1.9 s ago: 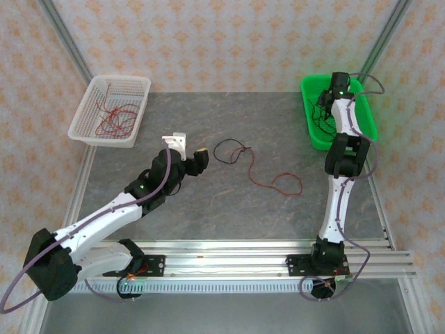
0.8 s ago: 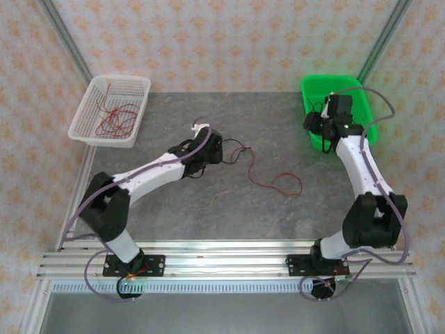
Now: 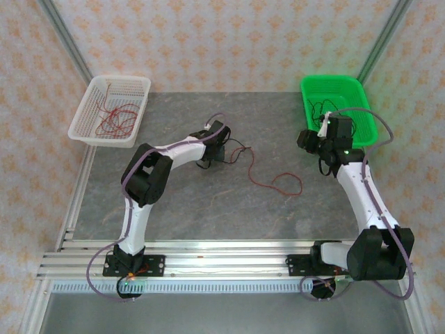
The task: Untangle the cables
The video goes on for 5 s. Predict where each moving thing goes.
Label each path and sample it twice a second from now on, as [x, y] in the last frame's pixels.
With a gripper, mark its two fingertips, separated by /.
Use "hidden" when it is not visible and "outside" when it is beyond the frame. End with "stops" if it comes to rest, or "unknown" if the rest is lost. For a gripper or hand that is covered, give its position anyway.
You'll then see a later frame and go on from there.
black cable: [231, 151] [236, 152] [237, 145] [242, 136] [249, 133] [256, 121] [261, 126] [266, 134] [269, 129] [271, 131] [267, 130]
robot's left gripper: [208, 153]/[217, 153] [217, 152]/[217, 152] [220, 140]/[220, 140] [229, 129]/[229, 129] [241, 123]/[241, 123] [247, 108]/[247, 108] [252, 112]/[252, 112] [261, 120]/[261, 120] [266, 125]/[266, 125] [263, 123]/[263, 123] [261, 121]/[261, 121]
robot's right gripper: [302, 137]/[312, 141] [300, 137]/[311, 141] [283, 138]/[292, 141] [268, 137]/[278, 140] [265, 130]/[273, 135] [267, 132]/[276, 135] [269, 128]/[281, 123] [270, 121]/[282, 112] [273, 114]/[275, 112] [275, 116]/[283, 112] [274, 116]/[278, 124]

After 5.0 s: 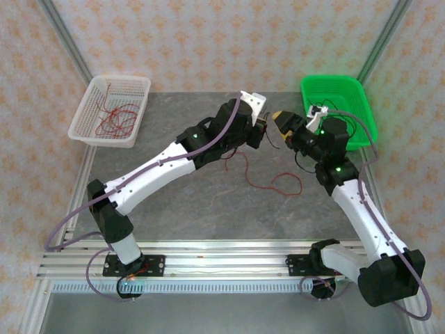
black cable: [267, 130] [271, 133] [277, 130] [299, 117] [334, 103] [331, 118] [331, 122] stops
red cable: [264, 175] [264, 175] [264, 175] [264, 175] [264, 175] [264, 175] [264, 175] [264, 177] [265, 183] [261, 178] [244, 126]
robot's left gripper: [261, 121]/[262, 121] [268, 128]/[268, 128] [273, 130]/[273, 130] [260, 124]/[274, 133] [242, 125]/[257, 132] [238, 130]/[254, 136] [248, 153]/[259, 158] [241, 168]/[252, 171] [243, 175]/[250, 177] [245, 172]/[245, 172] [247, 120]/[247, 120]
robot's right gripper: [274, 116]/[278, 124] [275, 110]/[274, 122] [275, 113]/[274, 118] [290, 96]/[290, 96] [335, 86]/[335, 86] [325, 100]/[334, 109] [330, 99]/[341, 109] [323, 101]/[336, 109] [320, 108]/[333, 115] [320, 111]/[333, 118] [321, 111]/[335, 119]

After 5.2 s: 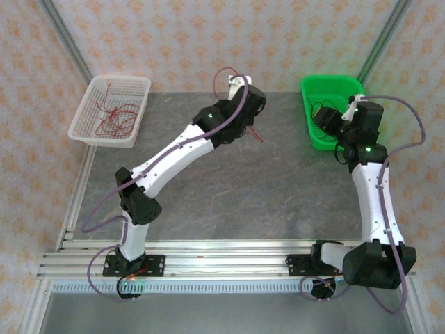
red cable: [238, 109] [204, 91] [146, 61] [105, 53] [90, 70] [98, 86] [108, 101] [117, 115] [117, 117] stops
robot's left gripper: [236, 102]/[236, 102] [201, 76]/[201, 76] [142, 50]/[142, 50] [99, 40]/[99, 40] [81, 59]/[81, 59] [99, 96]/[99, 96] [120, 111]/[120, 111] [110, 115]/[123, 111] [102, 105]/[123, 97] [107, 131]/[132, 121] [115, 175]/[138, 166]
robot's right gripper: [321, 113]/[334, 120] [320, 112]/[332, 118] [319, 113]/[332, 119] [316, 119]/[328, 125] [311, 120]/[322, 126] [306, 126]/[316, 132] [292, 129]/[303, 134] [291, 130]/[303, 135] [292, 130]/[304, 135] [298, 148]/[314, 151] [303, 162]/[319, 165]

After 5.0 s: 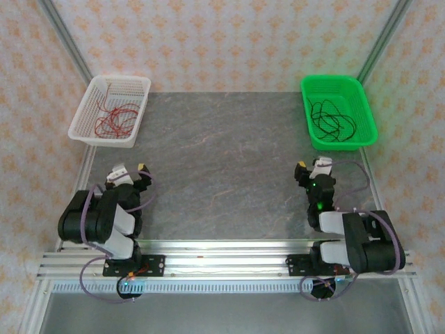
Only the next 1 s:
robot's left gripper: [116, 174]/[139, 165] [121, 154]/[146, 148] [126, 154]/[150, 150]
robot's right gripper: [303, 162]/[319, 165] [301, 150]/[324, 154] [301, 150]/[324, 155]

